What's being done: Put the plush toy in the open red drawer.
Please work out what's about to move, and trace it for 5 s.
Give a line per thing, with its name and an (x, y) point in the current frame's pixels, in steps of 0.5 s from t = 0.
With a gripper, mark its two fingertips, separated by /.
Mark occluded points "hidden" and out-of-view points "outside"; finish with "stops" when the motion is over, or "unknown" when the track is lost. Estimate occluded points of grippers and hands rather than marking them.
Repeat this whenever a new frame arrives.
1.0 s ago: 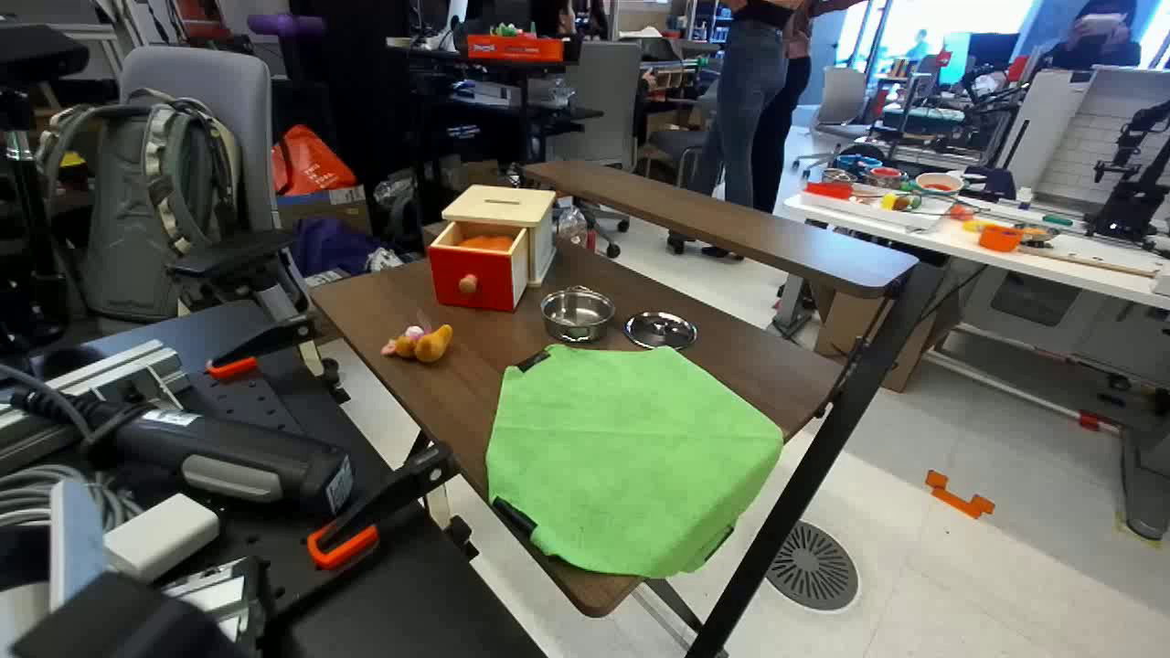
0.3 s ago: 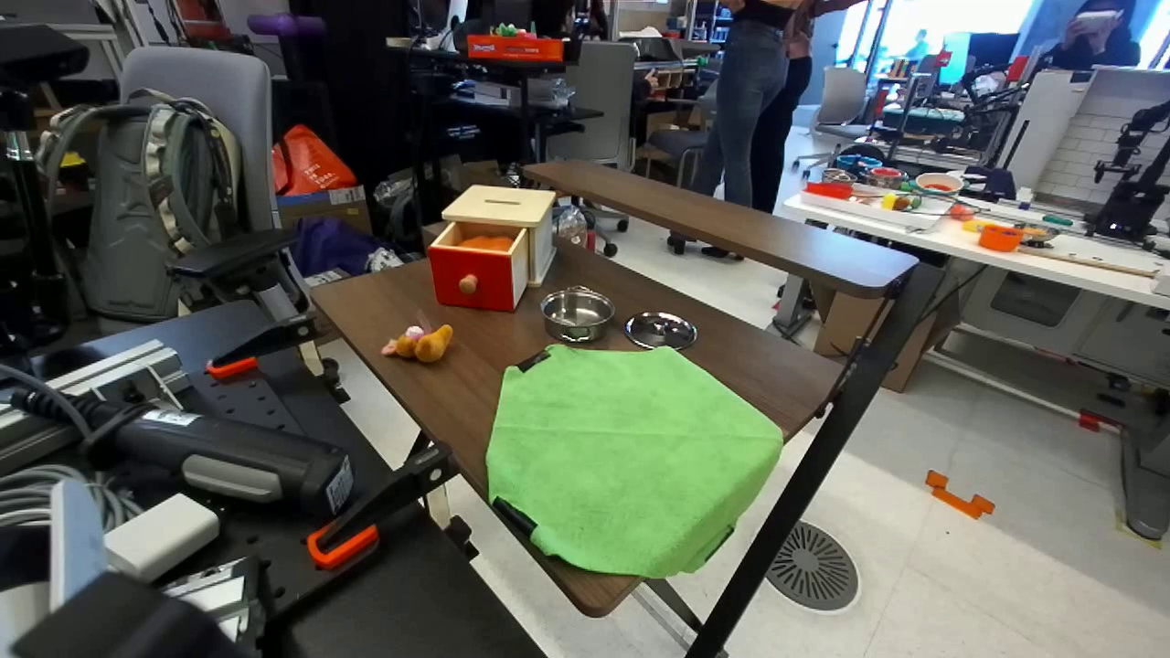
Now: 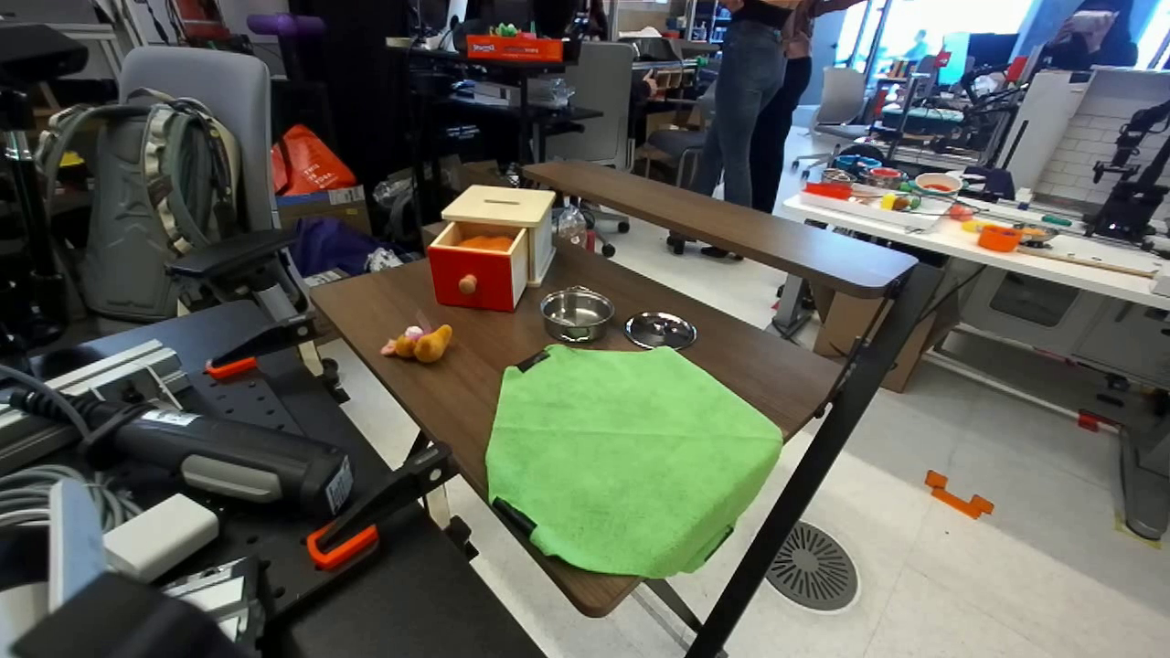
orange and pink plush toy: (420, 344) (420, 344) (420, 344) (420, 344) (420, 344) (420, 344) (420, 344) (422, 342) (429, 335) (439, 311) (462, 260)
gripper: outside (401, 206)/(351, 161) (408, 232)/(359, 188) (410, 271)/(361, 225) (412, 303)/(366, 260) (433, 318)/(387, 283) (428, 339)/(385, 305) (422, 367)/(392, 339) (420, 354)/(413, 347) (428, 345)/(423, 341) (453, 275)/(448, 272)

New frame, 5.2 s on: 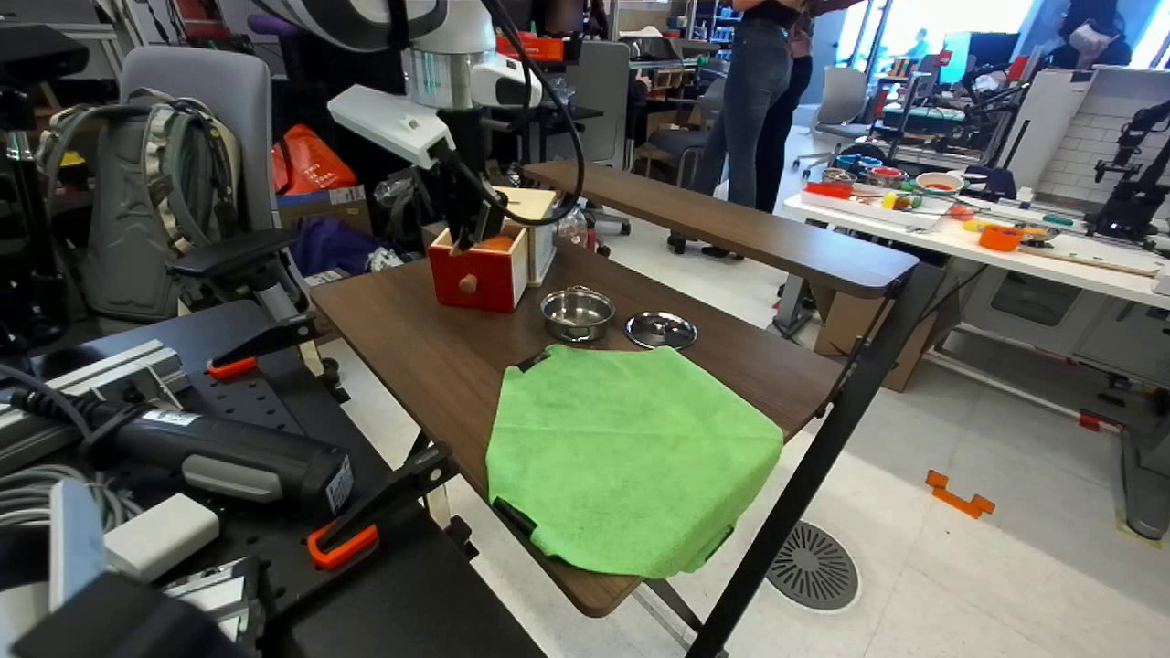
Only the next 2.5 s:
gripper: (469, 251)/(463, 247) (487, 233)/(481, 230) (484, 249)/(479, 245) (491, 251)/(468, 236) (509, 230)/(466, 203) (514, 164)/(469, 141)

